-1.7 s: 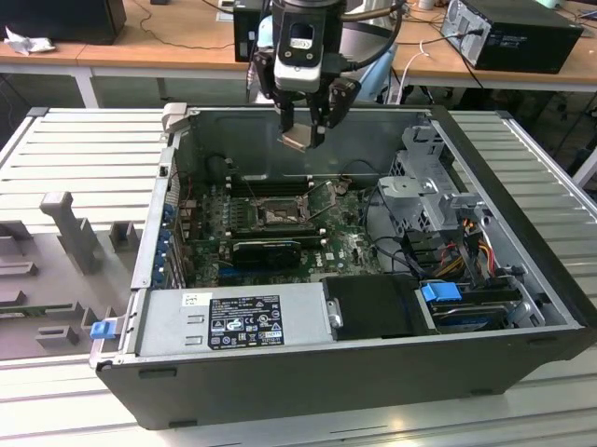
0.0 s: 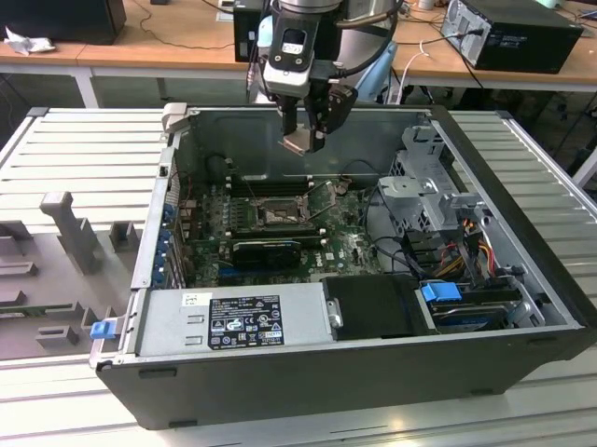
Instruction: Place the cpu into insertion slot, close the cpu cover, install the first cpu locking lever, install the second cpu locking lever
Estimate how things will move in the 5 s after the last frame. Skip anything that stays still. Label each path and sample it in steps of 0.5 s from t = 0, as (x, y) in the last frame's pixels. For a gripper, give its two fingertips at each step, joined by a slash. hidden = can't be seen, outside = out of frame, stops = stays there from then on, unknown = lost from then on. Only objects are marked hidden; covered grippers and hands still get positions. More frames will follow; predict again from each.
gripper: (314, 150)/(291, 136) (314, 151)/(292, 136) (314, 153)/(294, 137) (313, 154)/(295, 138) (313, 155)/(295, 139) (312, 157)/(296, 140) (311, 158)/(295, 140) (307, 158)/(292, 140) (306, 158)/(291, 141) stops

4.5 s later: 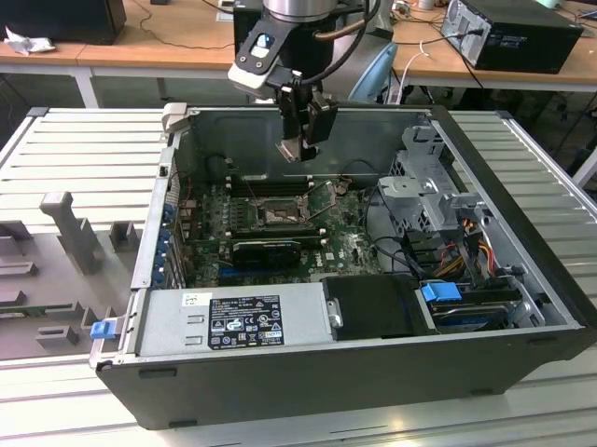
silver cpu chip: (298, 148) (296, 149) (295, 151) (294, 154) (293, 157) (292, 160) (292, 162) (291, 164) (291, 167) (291, 171) (291, 177)
gripper: (305, 160)/(292, 142) (303, 161)/(293, 143) (299, 163)/(290, 144) (298, 165)/(291, 146) (296, 169)/(289, 149) (295, 172)/(288, 153) (294, 174)/(288, 155) (293, 175)/(288, 156) (293, 178)/(289, 159) (292, 184)/(289, 165) (291, 189)/(289, 170)

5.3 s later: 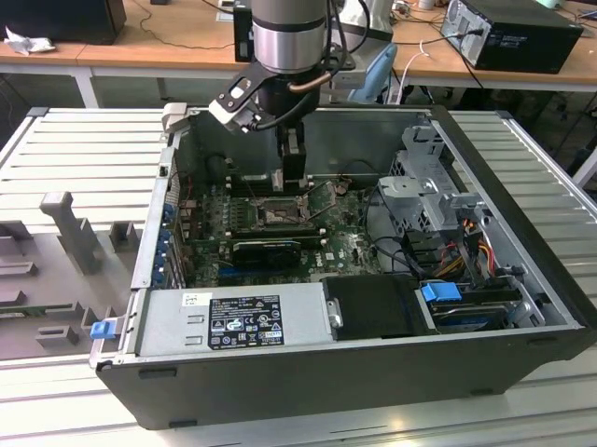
silver cpu chip: (291, 180) (290, 185) (289, 189) (288, 194) (288, 199) (286, 201) (284, 203) (283, 205) stops
gripper: (290, 192)/(288, 172) (289, 199)/(287, 179) (289, 202)/(287, 183) (288, 208)/(286, 189) (286, 212)/(285, 193) (285, 213)/(284, 194) (283, 215)/(281, 196) (282, 219)/(280, 200) stops

